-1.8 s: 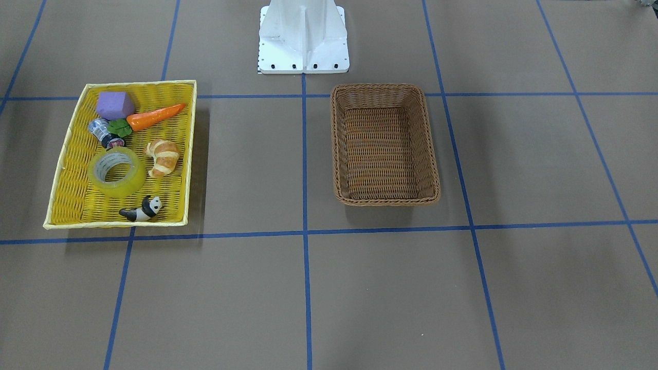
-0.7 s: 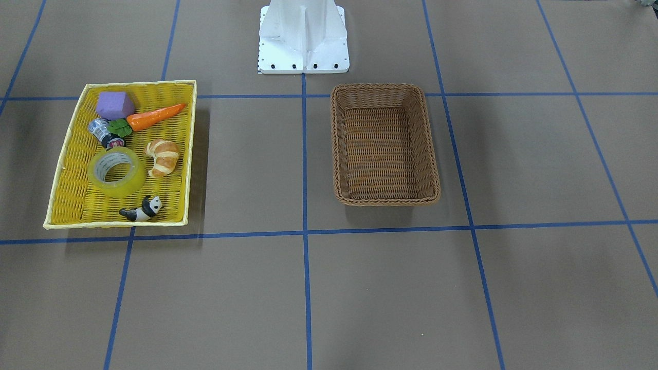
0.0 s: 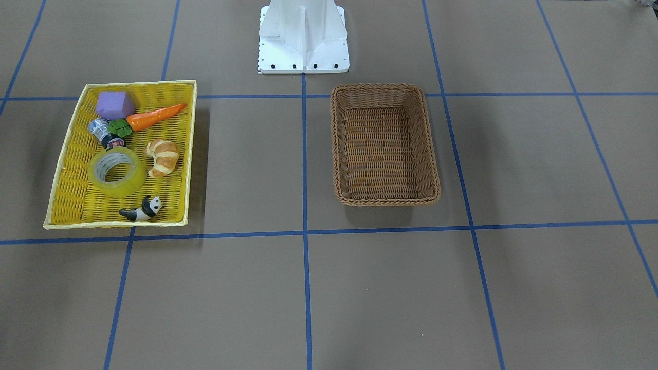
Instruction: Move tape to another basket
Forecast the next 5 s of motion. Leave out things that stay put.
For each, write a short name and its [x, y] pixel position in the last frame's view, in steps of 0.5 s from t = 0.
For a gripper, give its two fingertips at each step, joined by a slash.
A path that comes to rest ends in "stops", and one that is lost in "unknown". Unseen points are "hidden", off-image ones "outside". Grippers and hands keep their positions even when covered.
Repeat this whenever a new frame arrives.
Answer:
yellow tape roll: [117, 172] [117, 172] [117, 172] [117, 172] [114, 173] [116, 176] [141, 186] [165, 197] [195, 203] [269, 180] [333, 158]
robot's left gripper: outside outside outside outside outside outside outside outside/[619, 209] [515, 195]/[482, 170] [415, 149]/[386, 115] [386, 137]/[358, 100]
robot's right gripper: outside [58, 173]/[13, 198] [97, 169]/[58, 190] [112, 173]/[76, 192] [110, 181]/[98, 188] [90, 188]/[81, 192] [55, 201]/[43, 206] [132, 216]/[121, 220] [216, 210]/[205, 213] [281, 191]/[270, 196] [320, 172]/[310, 178]

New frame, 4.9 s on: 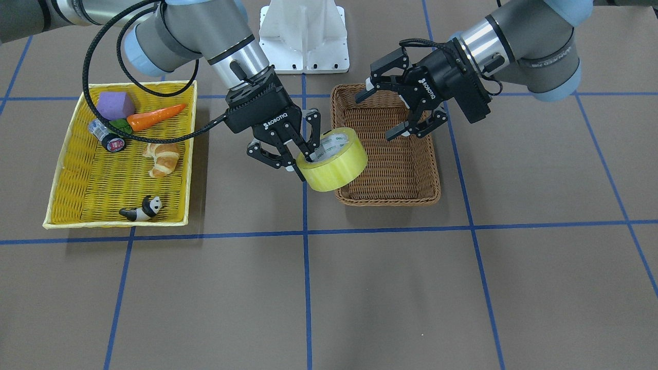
yellow tape roll: [332, 160] [337, 147] [343, 134] [346, 127] [348, 128] [354, 134] [359, 139] [362, 137] [367, 147] [374, 159] [383, 164]
robot's left gripper: [388, 138]/[359, 101] [384, 135]/[356, 98] [385, 138]/[357, 102] [381, 135]/[354, 99] [371, 131]/[353, 108] [374, 135]/[357, 115] [383, 143]/[367, 126] [385, 140]/[373, 128] [378, 147]/[368, 137] [395, 167]/[381, 155] [419, 175]/[397, 156]
robot's right gripper: [317, 175]/[306, 181] [335, 154]/[326, 160] [331, 143]/[322, 150] [333, 142]/[324, 148] [335, 139]/[323, 148] [332, 108]/[296, 136] [257, 150]/[212, 168] [90, 207]/[28, 220] outside outside outside

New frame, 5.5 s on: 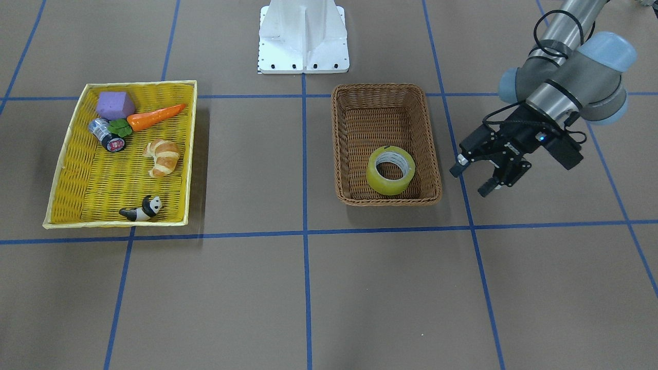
robot's left gripper: [489, 201]/[462, 182] [609, 227]/[564, 216] outside outside outside outside outside stops

